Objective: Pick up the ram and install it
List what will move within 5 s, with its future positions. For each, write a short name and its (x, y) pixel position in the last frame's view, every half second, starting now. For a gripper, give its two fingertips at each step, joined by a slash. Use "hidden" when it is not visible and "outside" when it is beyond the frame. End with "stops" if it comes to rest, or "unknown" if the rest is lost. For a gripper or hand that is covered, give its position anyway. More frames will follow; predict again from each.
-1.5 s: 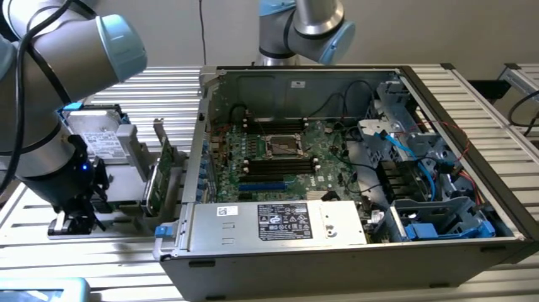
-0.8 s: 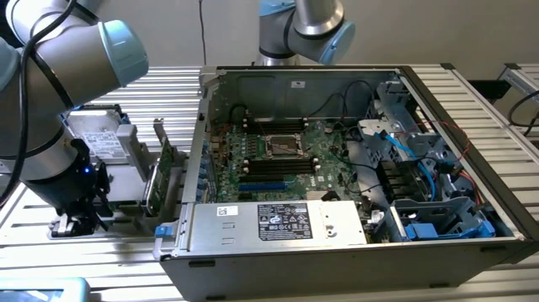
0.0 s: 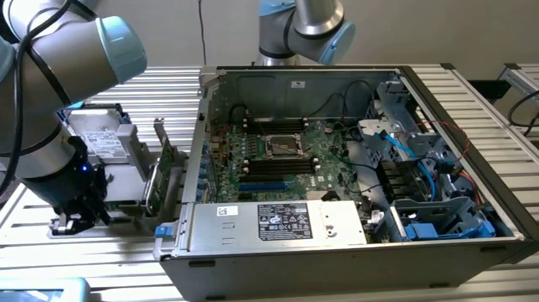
green RAM stick: (94, 218) (86, 212) (78, 206) (70, 200) (62, 194) (53, 184) (50, 176) (56, 170) (62, 164) (68, 158) (74, 153)
gripper: (103, 222)/(102, 224) (97, 216)/(96, 219) (91, 210)/(90, 212) (83, 201)/(82, 203) (77, 193)/(75, 195) (69, 184)/(68, 186) (61, 174)/(60, 177) (60, 164)/(59, 167) (67, 157)/(66, 160) (78, 154)/(77, 157) (91, 153)/(89, 155)

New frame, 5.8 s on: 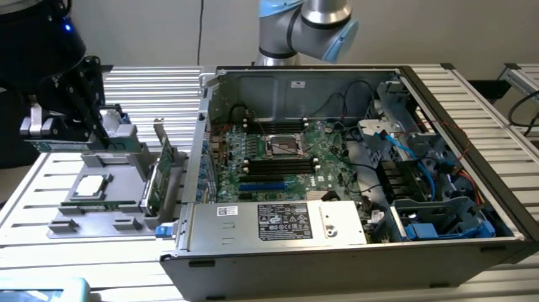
green RAM stick: (86, 145) (97, 140) (112, 138) (130, 137) (147, 136) (164, 135) (182, 134) (200, 134) (218, 133) (231, 129) (243, 125)
gripper: (104, 144)/(103, 147) (115, 139)/(114, 142) (131, 137)/(130, 140) (149, 136)/(148, 139) (166, 136)/(166, 138) (183, 135)/(183, 137) (201, 134)/(200, 137) (219, 134)/(218, 136) (236, 133)/(236, 136) (253, 132)/(253, 134) (266, 129)/(266, 131)

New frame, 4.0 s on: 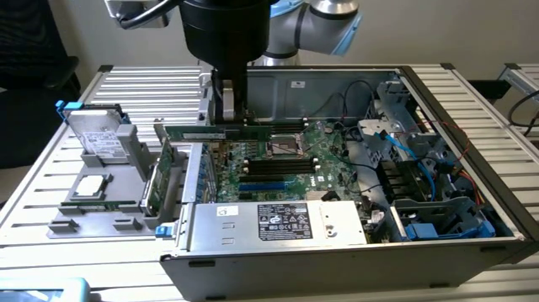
green RAM stick: (218, 133) (231, 129) (243, 125) (256, 121) (269, 117) (272, 113) (276, 109) (279, 105) (282, 101) stops
gripper: (236, 133)/(236, 136) (253, 132)/(253, 134) (266, 129)/(266, 131) (275, 124)/(275, 126) (283, 117)/(283, 119) (288, 110)/(288, 112) (293, 103)/(293, 105) stops

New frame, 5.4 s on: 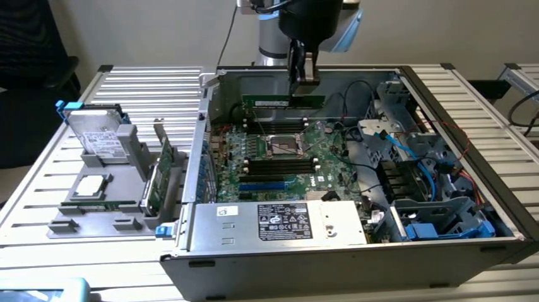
green RAM stick: (284, 102) (284, 103) (283, 105) (283, 107) (283, 109) (283, 111) (283, 113) (283, 115) (283, 117) (283, 119) (284, 122)
gripper: (294, 102)/(294, 104) (294, 103)/(294, 105) (293, 104)/(293, 106) (293, 105)/(293, 106) (293, 109)/(293, 111) (293, 112)/(293, 114) (293, 114)/(293, 115) (293, 115)/(293, 117) (293, 117)/(293, 118) (293, 119)/(293, 121) (293, 122)/(293, 124)

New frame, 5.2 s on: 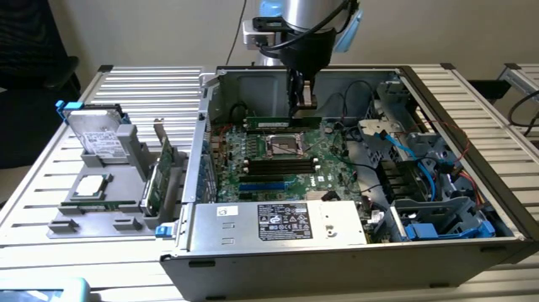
green RAM stick: (284, 123) (284, 126) (284, 129) (284, 132) (284, 134) (284, 135) (284, 137) (284, 138) (284, 141) stops
gripper: (294, 123)/(294, 125) (294, 126)/(294, 128) (294, 129)/(294, 131) (293, 132)/(294, 133) (293, 134)/(294, 136) (293, 136)/(294, 138) (293, 137)/(294, 139) (293, 138)/(294, 139) (293, 140)/(293, 142) (293, 142)/(293, 144) (293, 145)/(293, 147)

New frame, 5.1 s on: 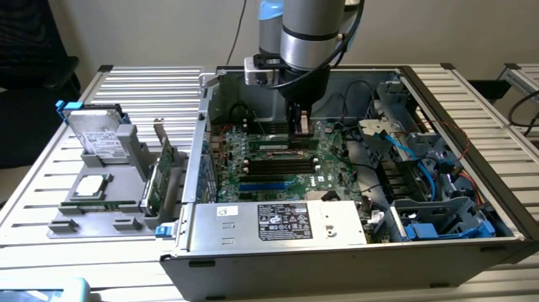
green RAM stick: (284, 145) (284, 147) (283, 150) (283, 152) (283, 154) stops
gripper: (293, 146)/(293, 147) (293, 147)/(293, 149) (293, 149)/(293, 151) (292, 152)/(293, 154) (293, 154)/(293, 155) stops

